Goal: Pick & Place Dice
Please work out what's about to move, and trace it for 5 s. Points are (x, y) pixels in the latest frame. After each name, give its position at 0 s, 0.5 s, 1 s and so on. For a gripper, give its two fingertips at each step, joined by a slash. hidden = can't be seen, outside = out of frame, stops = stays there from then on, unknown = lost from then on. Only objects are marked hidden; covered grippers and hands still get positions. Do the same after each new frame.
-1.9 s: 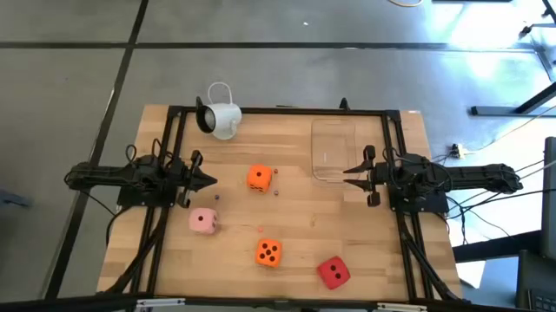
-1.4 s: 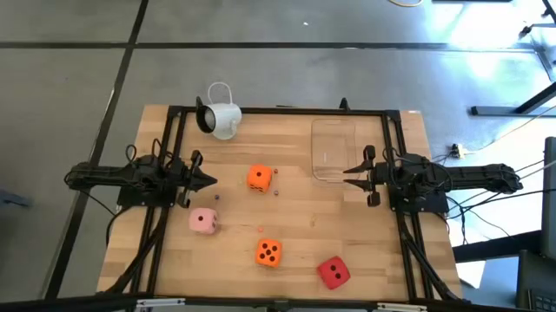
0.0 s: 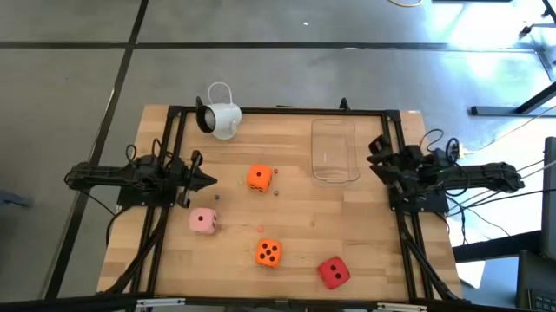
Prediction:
large orange die: (259, 178) (259, 178) (259, 178) (259, 178) (259, 178) (259, 178) (259, 178) (259, 178) (259, 178) (259, 184) (259, 191)
robot's left gripper: (219, 183)/(219, 183) (219, 182)/(219, 183) (217, 177)/(217, 178) (217, 167)/(217, 169) (217, 177)/(215, 182) stops
robot's right gripper: (371, 165)/(367, 158) (350, 166)/(347, 159) (319, 181)/(315, 174) (290, 167)/(291, 160) (270, 163)/(273, 153) (266, 153)/(271, 147) (263, 158)/(267, 152) (258, 160)/(262, 154) (256, 164)/(260, 157) (255, 174)/(260, 167) (257, 187)/(260, 181)

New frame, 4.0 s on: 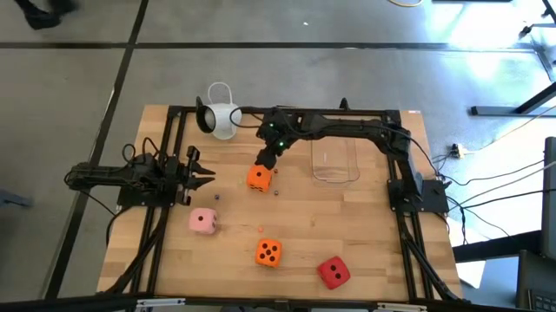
large orange die: (259, 178) (259, 184) (259, 191) (260, 195) (257, 185) (278, 149) (318, 119) (330, 124) (332, 135) (329, 141) (327, 145)
robot's right gripper: (256, 164)/(260, 157) (255, 174)/(260, 167) (257, 187)/(260, 181) (258, 190)/(259, 188) (249, 178)/(250, 176) (281, 138)/(282, 136) (316, 110)/(318, 108) (323, 117)/(324, 115) (323, 129)/(325, 128) (322, 131)/(325, 128) (318, 136)/(324, 128)

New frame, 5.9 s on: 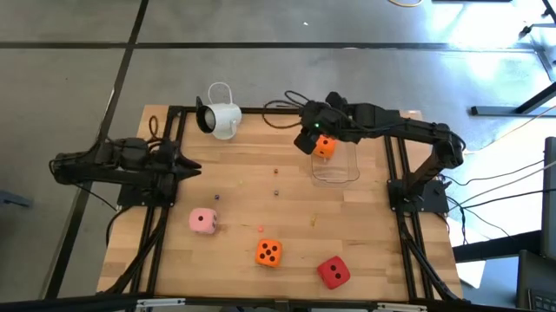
large pink die: (202, 220) (202, 220) (202, 220) (202, 220) (202, 220) (202, 220) (203, 223) (205, 229) (213, 232) (220, 234) (249, 206)
robot's left gripper: (204, 169)/(204, 174) (207, 192)/(207, 198) (205, 198)/(205, 203) (202, 201)/(203, 206) (203, 198)/(203, 207) (198, 202)/(199, 211) (200, 209)/(200, 218) (205, 219)/(204, 228) (204, 233)/(204, 235) (215, 229)/(215, 230) (241, 204)/(241, 206)
robot's right gripper: (303, 124)/(310, 114) (299, 135)/(305, 125) (298, 140)/(304, 129) (298, 140)/(304, 129) (298, 140)/(304, 129) (297, 145)/(303, 134) (297, 145)/(303, 134) (296, 146)/(302, 135) (296, 150)/(302, 139) (315, 134)/(324, 123) (319, 137)/(328, 126)

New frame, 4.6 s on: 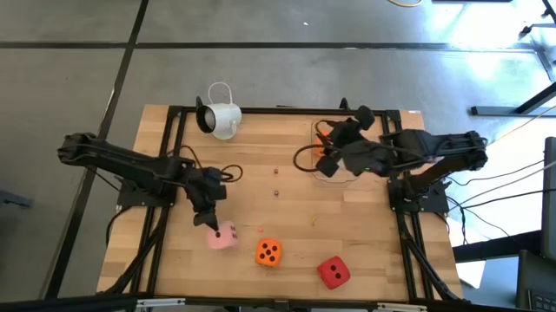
large pink die: (222, 235) (256, 199) (283, 179) (306, 170) (328, 161) (331, 165) (334, 168) (334, 169) (330, 169) stops
robot's left gripper: (218, 226)/(218, 227) (247, 196)/(247, 198) (271, 168)/(271, 170) (300, 158)/(300, 160) (317, 160)/(317, 161) (317, 158)/(317, 160) (316, 157)/(317, 162) (309, 165)/(310, 170) (282, 183)/(281, 188) (274, 187)/(273, 191) (274, 184)/(273, 188)
robot's right gripper: (318, 134)/(327, 123) (319, 134)/(329, 122) (316, 128)/(326, 116) (313, 130)/(323, 118) (310, 133)/(320, 121) (307, 136)/(317, 124) (306, 138)/(315, 126) (309, 140)/(318, 128) (310, 147)/(318, 136) (305, 174)/(313, 164) (288, 206)/(288, 193)

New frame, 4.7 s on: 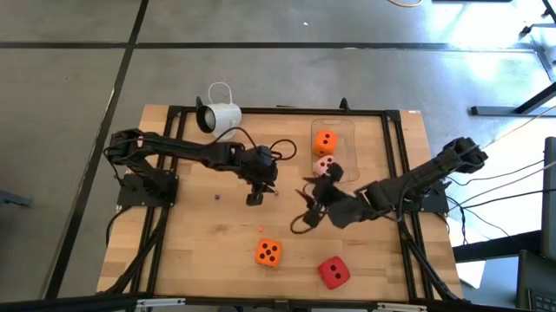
tiny gray die: (276, 192) (276, 192) (276, 192) (276, 192) (276, 192) (276, 192) (276, 192) (276, 192) hidden hidden (316, 143)
robot's left gripper: (274, 186)/(273, 190) (273, 184)/(272, 189) (271, 187)/(271, 194) (276, 188)/(276, 196) (277, 185)/(277, 194) (278, 189)/(278, 197) (277, 190)/(277, 196) (276, 191)/(276, 192) (282, 181)/(282, 183) (302, 148)/(303, 150) (314, 140)/(314, 142)
robot's right gripper: (296, 190)/(302, 179) (287, 208)/(287, 195) (294, 197)/(294, 184) (297, 196)/(296, 183) (297, 196)/(296, 183) (297, 196)/(296, 183) (297, 196)/(296, 183) (298, 195)/(298, 182) (308, 183)/(308, 170) (309, 171)/(311, 159) (314, 169)/(316, 156)

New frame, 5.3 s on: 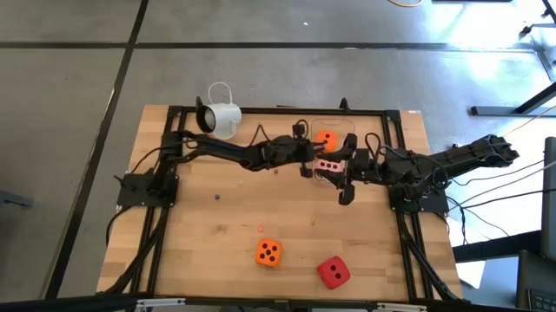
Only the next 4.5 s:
robot's left gripper: (323, 144)/(323, 145) (321, 145)/(322, 150) (320, 144)/(321, 152) (321, 148)/(322, 156) (323, 152)/(322, 158) (322, 154)/(322, 156) (317, 146)/(317, 149) (304, 157)/(304, 160) (285, 154)/(287, 162) (277, 158)/(279, 166)

